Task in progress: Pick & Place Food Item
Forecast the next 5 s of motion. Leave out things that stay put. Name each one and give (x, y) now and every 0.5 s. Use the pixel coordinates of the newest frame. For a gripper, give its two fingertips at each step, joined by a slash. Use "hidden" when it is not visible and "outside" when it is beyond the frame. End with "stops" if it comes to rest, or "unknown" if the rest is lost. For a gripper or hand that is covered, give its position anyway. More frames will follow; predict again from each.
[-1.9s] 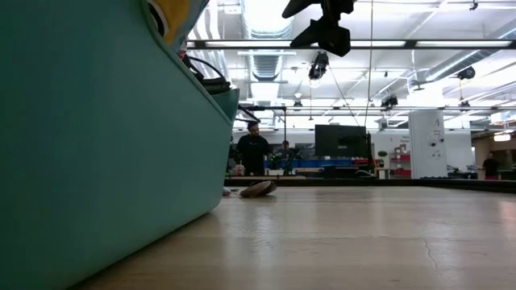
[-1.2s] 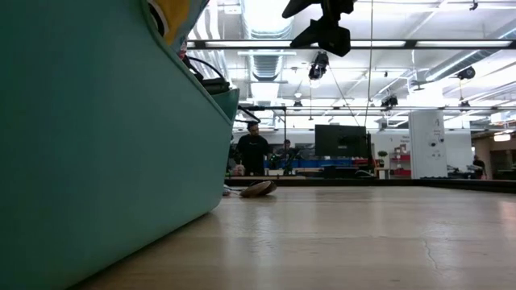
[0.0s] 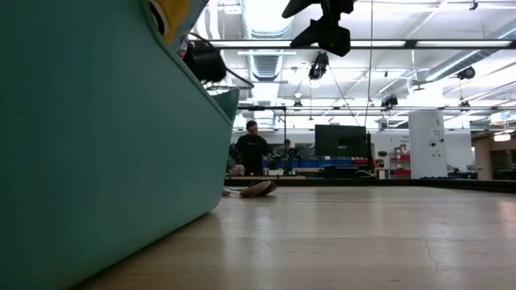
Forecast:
robot's left gripper: (203, 153)/(204, 153) (192, 107)/(192, 107) (144, 79)/(144, 79) (94, 58)/(95, 58) outside outside outside outside outside (126, 32)/(142, 12) (212, 68)/(224, 53)

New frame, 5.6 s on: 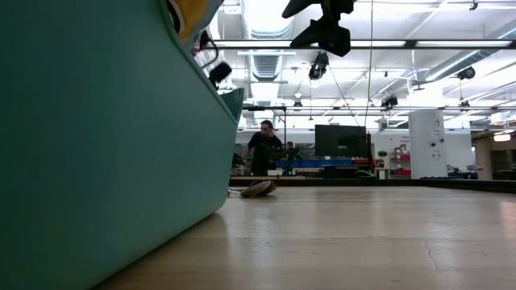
robot's left gripper: (214, 127)/(227, 116) (209, 157)/(224, 150) (221, 160)/(236, 154) (235, 147)/(250, 139) (219, 130)/(234, 125) (211, 155)/(226, 147) (220, 170)/(236, 164) (218, 183)/(233, 177) (224, 189)/(240, 184) (216, 183)/(231, 180) (216, 184)/(230, 180)
robot's right gripper: (285, 18)/(292, 44) (285, 18)/(292, 44) (285, 18)/(292, 45) (285, 18)/(292, 44) (285, 18)/(292, 45) (283, 31)/(292, 53) (283, 32)/(293, 53) (283, 41)/(294, 58) (284, 43)/(295, 60) (285, 46)/(297, 62) (286, 50)/(299, 63)

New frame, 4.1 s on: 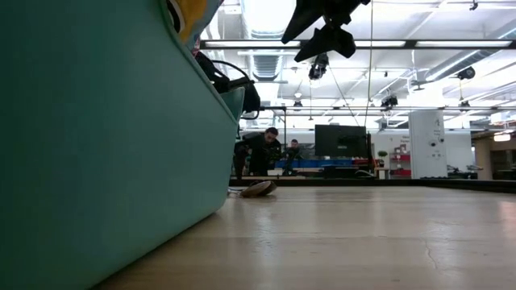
silver metal utensil: (230, 191) (230, 191) (230, 191) (230, 190) (230, 188) (230, 178) (231, 167) hidden hidden hidden hidden
robot's left gripper: (224, 189)/(239, 184) (215, 184)/(230, 180) (217, 184)/(229, 181) (226, 184)/(227, 184) (231, 184)/(233, 184) (230, 177)/(231, 177) (226, 147)/(226, 147) (199, 89)/(199, 89) (150, 48)/(150, 48) (43, 16)/(43, 16) outside

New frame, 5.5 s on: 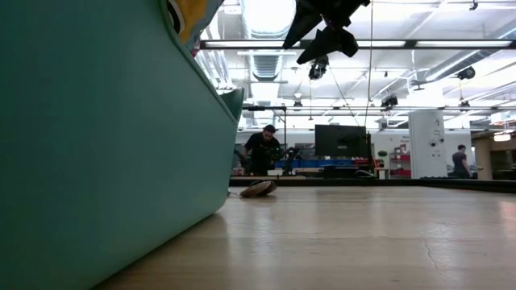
robot's left gripper: outside outside outside outside (33, 44)/(55, 20) (137, 53)/(151, 33) (199, 85)/(213, 65) (208, 109)/(227, 95) (226, 126)/(247, 120) (222, 150)/(241, 148) (221, 166)/(239, 165)

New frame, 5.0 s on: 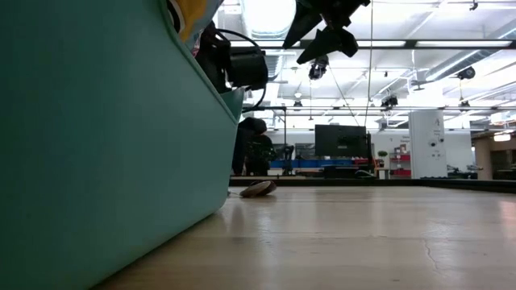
light wooden spoon: (248, 190) (248, 190) (245, 191) (244, 191) (244, 188) (245, 174) hidden hidden hidden hidden hidden
robot's left gripper: (221, 166)/(239, 165) (217, 178)/(234, 178) (219, 186)/(233, 185) (224, 186)/(226, 186) (225, 185)/(227, 185) (225, 173)/(228, 173) (220, 134)/(223, 134) (168, 85)/(171, 84) (67, 27)/(71, 27) outside outside

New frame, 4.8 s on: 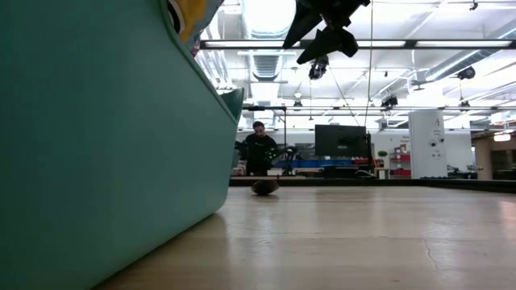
robot's left gripper: outside outside outside outside (39, 48)/(75, 25) (127, 52)/(148, 26) (182, 75)/(200, 54) (199, 15)/outside outside (123, 1)/outside (135, 51)/(123, 29)

